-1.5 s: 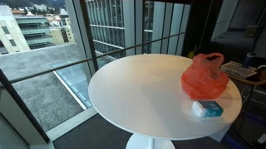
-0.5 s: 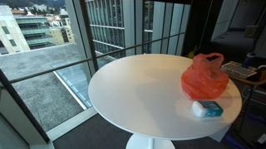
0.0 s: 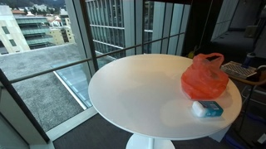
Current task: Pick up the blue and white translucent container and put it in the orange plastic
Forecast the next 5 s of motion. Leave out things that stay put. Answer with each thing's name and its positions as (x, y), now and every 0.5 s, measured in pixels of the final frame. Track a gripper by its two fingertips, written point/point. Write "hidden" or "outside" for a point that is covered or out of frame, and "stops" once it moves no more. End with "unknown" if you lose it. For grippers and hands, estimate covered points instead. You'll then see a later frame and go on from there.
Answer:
gripper: (260, 19)/(264, 19) (251, 23)/(257, 25) (249, 24)/(256, 26) (231, 34)/(243, 41) (230, 53)/(246, 62) (224, 66)/(239, 77) (218, 79)/(233, 91) (217, 83)/(231, 96) (212, 88)/(225, 103) (202, 93)/(212, 108) (198, 97)/(207, 112)

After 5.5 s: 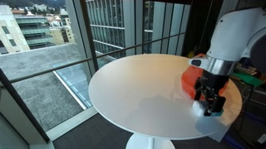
blue and white translucent container: (207, 109) (206, 108) (206, 102) (207, 90) (208, 76) (210, 65) (213, 58) (220, 57) (227, 60) (224, 66) (216, 67)
gripper: (197, 100)/(207, 114) (196, 102)/(203, 113) (193, 97)/(200, 107) (196, 85)/(202, 94) (197, 71)/(203, 78) (199, 60)/(203, 66) (203, 55)/(206, 59) (212, 53)/(212, 57) (218, 57)/(216, 60) (219, 62)/(215, 65) (212, 63)/(207, 66)

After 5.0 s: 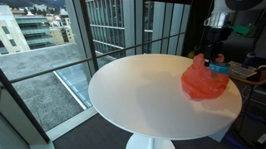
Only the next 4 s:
blue and white translucent container: (216, 67) (208, 69) (205, 72) (203, 75) (201, 78) (200, 81) hidden hidden hidden
gripper: (212, 63)/(207, 66) (204, 65)/(199, 68) (199, 69)/(193, 72) (200, 73)/(194, 76) (198, 75)/(193, 79) (199, 76)/(192, 80) (200, 74)/(193, 79) (204, 67)/(200, 73) (209, 58)/(206, 64)

